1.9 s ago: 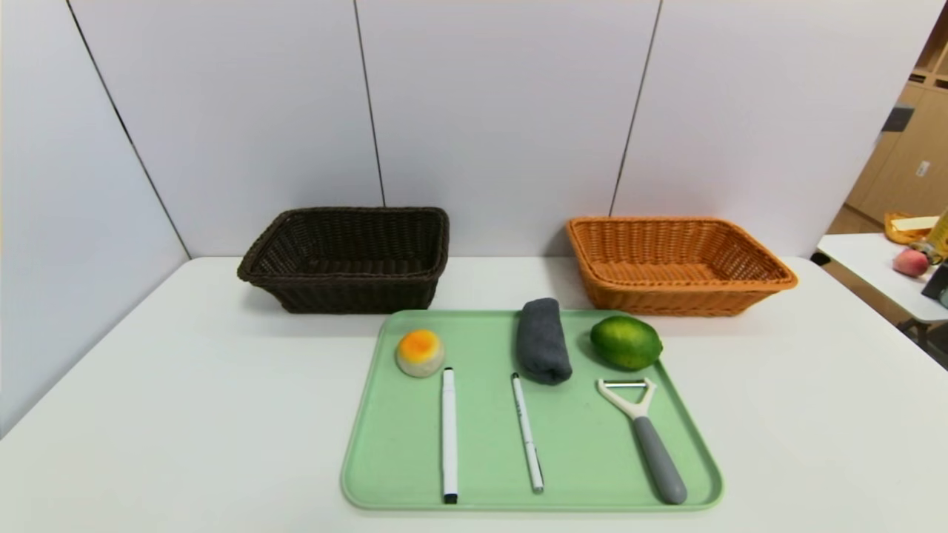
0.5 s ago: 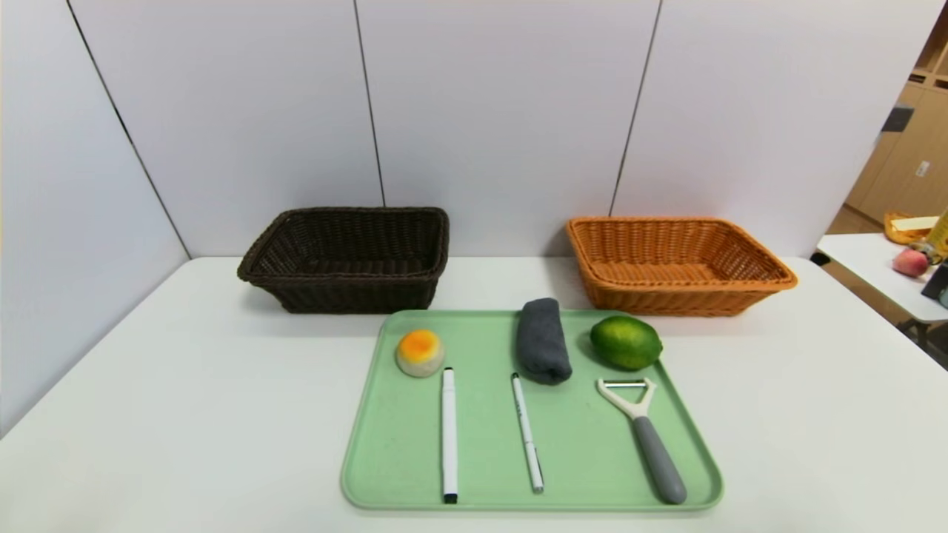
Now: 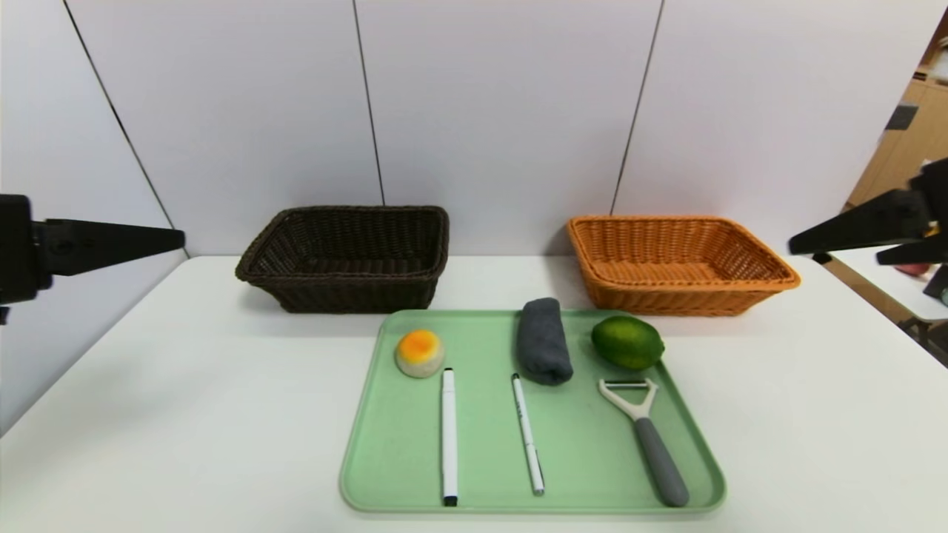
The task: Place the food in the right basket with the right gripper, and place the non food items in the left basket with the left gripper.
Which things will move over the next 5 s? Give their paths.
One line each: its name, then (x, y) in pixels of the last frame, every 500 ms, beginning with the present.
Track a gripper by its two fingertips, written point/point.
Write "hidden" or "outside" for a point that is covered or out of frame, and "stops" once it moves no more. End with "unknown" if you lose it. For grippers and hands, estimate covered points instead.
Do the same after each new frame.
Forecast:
peeler with gray handle: (647, 440) (647, 440) (647, 440) (647, 440) (647, 440) (638, 441) (622, 409) (605, 346) (551, 235) (459, 145) (419, 186)
robot's left gripper: (91, 237)/(172, 240) (220, 305)/(301, 304) (251, 322)/(332, 325) (246, 330)/(328, 333) (240, 332)/(323, 333) (233, 340)/(316, 341) (222, 349)/(306, 349) (215, 347)/(299, 346) (211, 334)/(295, 328) (200, 337)/(287, 327) (179, 367)/(268, 358)
robot's right gripper: (804, 249)/(885, 258) (650, 378)/(735, 375) (607, 429)/(691, 421) (598, 451)/(677, 443) (605, 459)/(674, 451) (634, 457)/(647, 456) (629, 445)/(642, 444) (624, 405)/(638, 409) (547, 238)/(558, 242) (447, 158)/(456, 160) (410, 202)/(419, 202)

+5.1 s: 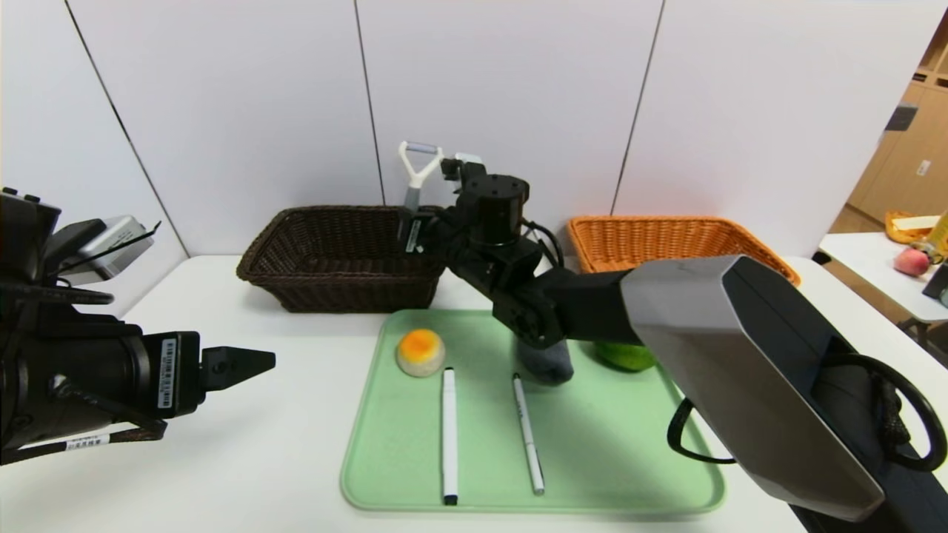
peeler with gray handle: (415, 194) (369, 256) (365, 265) (365, 269) (364, 271) hidden hidden hidden hidden hidden (364, 271)
thick white marker: (449, 435) (449, 435) (449, 435) (449, 435) (449, 435) (449, 435) (449, 435) (449, 435) (449, 435) (458, 428) (488, 364)
robot's left gripper: (176, 370)/(265, 360) (164, 373)/(254, 363) (176, 325)/(265, 312) (246, 294)/(337, 279) (323, 357)/(424, 344) (388, 392)/(481, 388) (401, 420)/(487, 417) (408, 433)/(491, 432) (426, 439)/(476, 439) (458, 434)/(465, 434) (483, 378)/(491, 377)
robot's right gripper: (408, 209)/(416, 209) (392, 214)/(427, 214) (403, 116)/(462, 128) (524, 119)/(601, 135) (678, 327)/(770, 330) (688, 366)/(781, 368) (692, 356)/(784, 362) (691, 357)/(783, 364) (689, 358)/(779, 365) (696, 362)/(786, 368) (707, 376)/(797, 381)

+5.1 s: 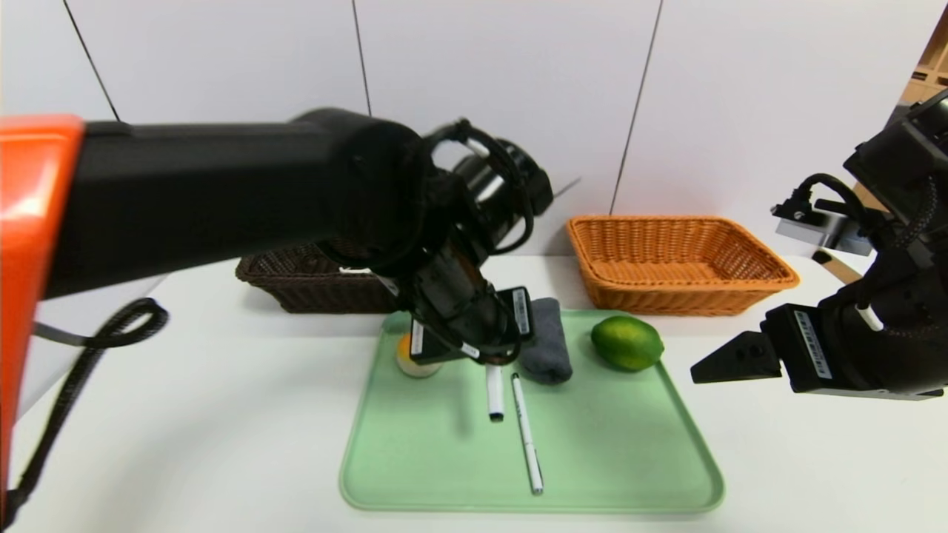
thick white marker: (492, 355) (386, 179) (323, 206) (324, 249) (317, 274) stops
robot's left gripper: (489, 358)/(496, 357) (395, 174)/(401, 169) (323, 209)/(327, 205) (313, 232)/(334, 216) (297, 233)/(337, 202) (232, 277)/(303, 255) (159, 321)/(250, 309) (135, 338)/(233, 324) (134, 345)/(232, 331) (135, 351)/(232, 336) (133, 354)/(230, 339)
robot's right gripper: (707, 377)/(798, 382) (707, 379)/(798, 383) (708, 383)/(798, 387) (695, 367)/(782, 374) (600, 245)/(674, 275) (442, 269)/(518, 299) (394, 332)/(467, 340) (388, 335)/(458, 332) (392, 345)/(459, 332) (406, 351)/(449, 342) (427, 333)/(429, 333)

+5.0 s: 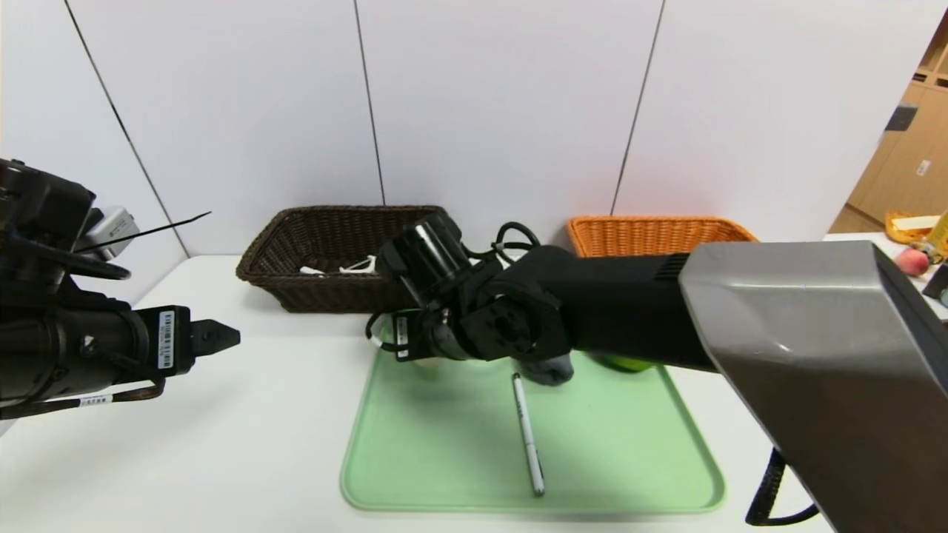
round pastry with orange top: (424, 343) (501, 256) (607, 178) (668, 198) (661, 240) (652, 259) (660, 262) (661, 262) (661, 262) (661, 262) hidden
robot's left gripper: (133, 354)/(230, 339) (128, 352)/(227, 337) (130, 353)/(228, 338) (137, 358)/(233, 343) (150, 364)/(243, 349) (152, 370)/(245, 355) (153, 370)/(246, 356) (177, 300)/(266, 285) (284, 278)/(367, 271) (355, 245)/(440, 233) (397, 290)/(481, 283)
robot's right gripper: (427, 333)/(429, 333) (464, 259)/(467, 259) (607, 169)/(608, 169) (672, 191)/(673, 191) (664, 232)/(666, 232) (656, 253)/(660, 254) (642, 245)/(677, 249) (662, 200)/(719, 204) (696, 199)/(768, 212) (708, 243)/(790, 266) (672, 282)/(755, 299)

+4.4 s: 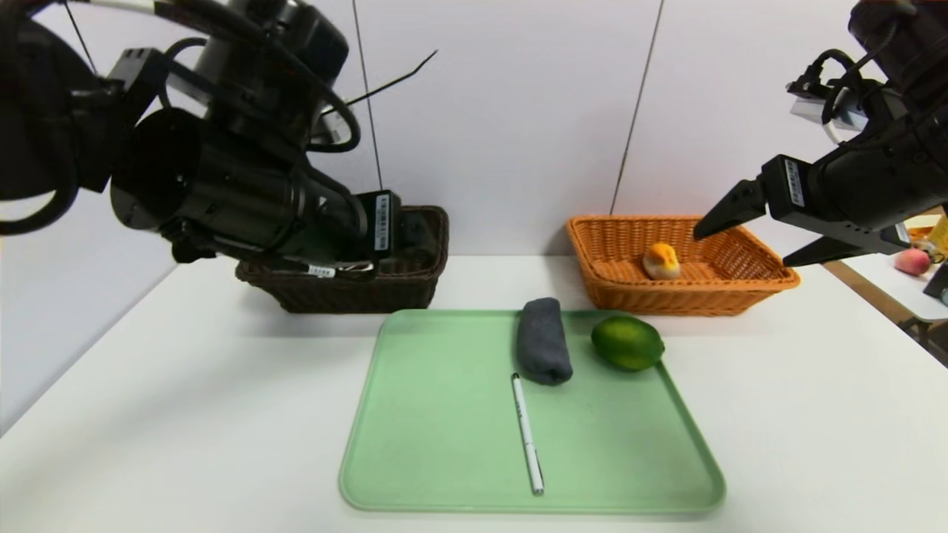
green lime: (627, 342) (627, 342) (627, 342) (627, 342) (627, 342) (627, 342) (627, 342) (627, 342) (628, 342) (629, 342) (634, 321)
robot's left gripper: (340, 257)/(424, 248) (397, 284)/(481, 277) (378, 296)/(466, 290) (353, 300)/(444, 294) (339, 306)/(432, 300) (322, 317)/(416, 310) (322, 319)/(414, 311) (320, 322)/(412, 315) (317, 325)/(408, 318) (311, 331)/(402, 324) (297, 334)/(389, 327)
robot's right gripper: (707, 235)/(788, 256) (685, 272)/(767, 291) (621, 296)/(702, 327) (610, 300)/(681, 347) (607, 312)/(676, 361) (610, 317)/(675, 369) (608, 310)/(666, 364) (603, 317)/(658, 369) (602, 321)/(654, 371) (613, 327)/(651, 363) (612, 308)/(653, 353)

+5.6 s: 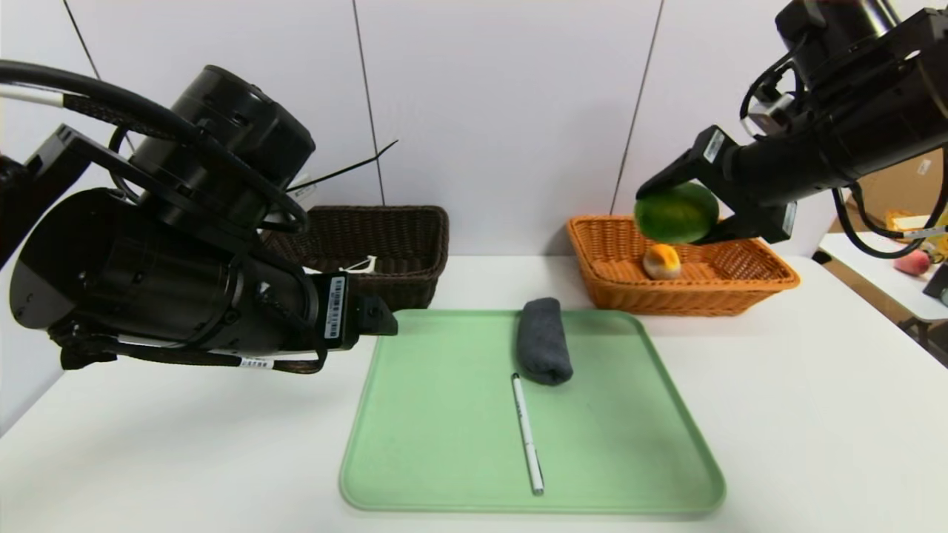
green lime: (675, 212) (652, 221) (637, 233) (635, 249) (634, 259) (633, 260) (633, 261) hidden (633, 261) stops
robot's left gripper: (295, 335)/(387, 327) (282, 336)/(375, 328) (274, 338)/(368, 330) (272, 339)/(365, 330) (267, 342)/(361, 334) (258, 340)/(353, 331) (237, 346)/(335, 337) (215, 364)/(315, 355) (204, 381)/(304, 374) (202, 386)/(303, 381) (205, 389)/(305, 384)
robot's right gripper: (651, 196)/(692, 234) (637, 204)/(675, 223) (619, 224)/(653, 239) (617, 229)/(659, 248) (618, 201)/(665, 223) (623, 155)/(675, 179) (620, 182)/(686, 199) (569, 268)/(644, 269) (506, 307)/(578, 313) (507, 336)/(577, 342) (510, 341)/(579, 346)

